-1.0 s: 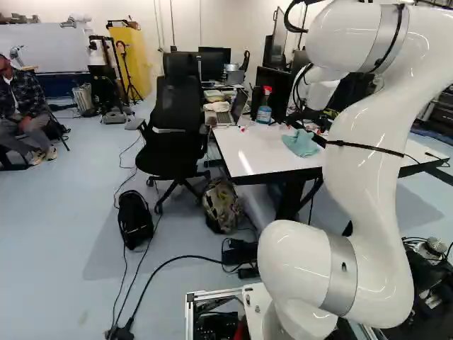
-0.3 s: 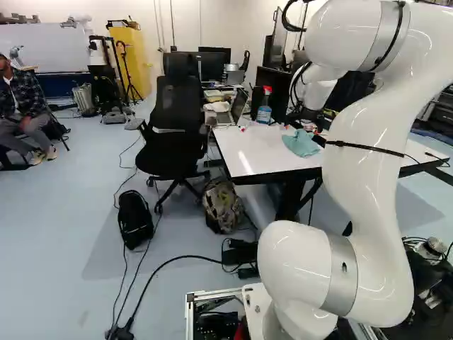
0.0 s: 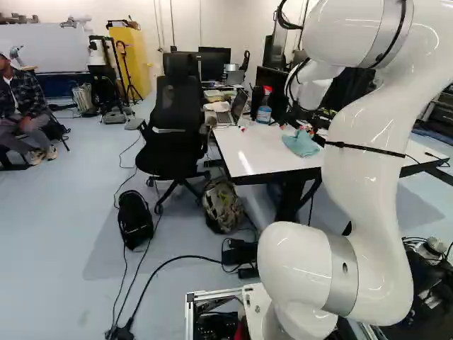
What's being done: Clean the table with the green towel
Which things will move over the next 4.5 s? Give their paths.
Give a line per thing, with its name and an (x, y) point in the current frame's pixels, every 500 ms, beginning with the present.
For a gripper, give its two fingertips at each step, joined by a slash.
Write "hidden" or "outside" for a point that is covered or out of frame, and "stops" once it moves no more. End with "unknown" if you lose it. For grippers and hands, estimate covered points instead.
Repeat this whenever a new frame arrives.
robot's right gripper: (282, 129)/(307, 134) (273, 130)/(299, 134) (270, 130)/(296, 134) (268, 131)/(294, 134) (263, 132)/(289, 135) (256, 134)/(282, 137) (247, 140)/(274, 141) (240, 146)/(269, 146) (236, 151)/(266, 150) (234, 154)/(264, 153)

